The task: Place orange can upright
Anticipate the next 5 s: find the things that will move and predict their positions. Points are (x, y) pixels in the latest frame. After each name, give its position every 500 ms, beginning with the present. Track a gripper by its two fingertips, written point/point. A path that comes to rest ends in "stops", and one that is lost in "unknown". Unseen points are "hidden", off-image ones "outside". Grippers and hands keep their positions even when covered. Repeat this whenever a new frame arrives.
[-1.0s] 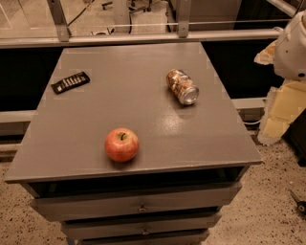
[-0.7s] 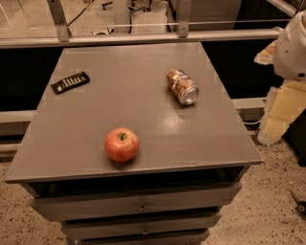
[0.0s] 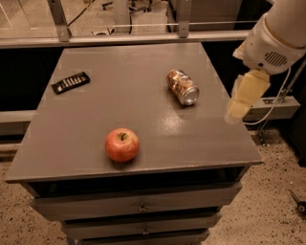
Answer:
orange soda can: (183, 87) (183, 87) (183, 87) (183, 87) (183, 87) (185, 84) (184, 79) (178, 74) (172, 69) stops
robot gripper: (230, 121)/(234, 56) (198, 112)/(215, 57) (172, 104)/(196, 58) (163, 94)/(197, 61) (158, 89)/(199, 64) (167, 85)/(193, 70) (167, 78)/(190, 65) (159, 69)/(181, 57) (152, 59)/(172, 49) (156, 55)/(167, 43) (154, 53)/(161, 40)

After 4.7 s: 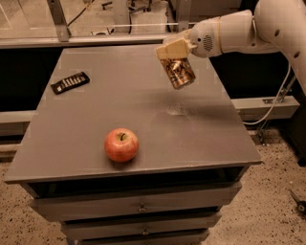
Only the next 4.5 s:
orange soda can: (175, 67) (172, 66) (170, 66) (176, 64) (178, 68) (178, 74) (180, 79) (181, 85) (182, 89) (183, 90)
robot gripper: (158, 54)/(165, 41) (153, 53)/(159, 40) (153, 53)/(156, 37) (160, 56)/(164, 34) (165, 61)/(170, 38) (168, 67)/(174, 44) (171, 73)/(176, 50) (173, 82)/(177, 56) (180, 99)/(187, 53) (186, 111)/(197, 49)

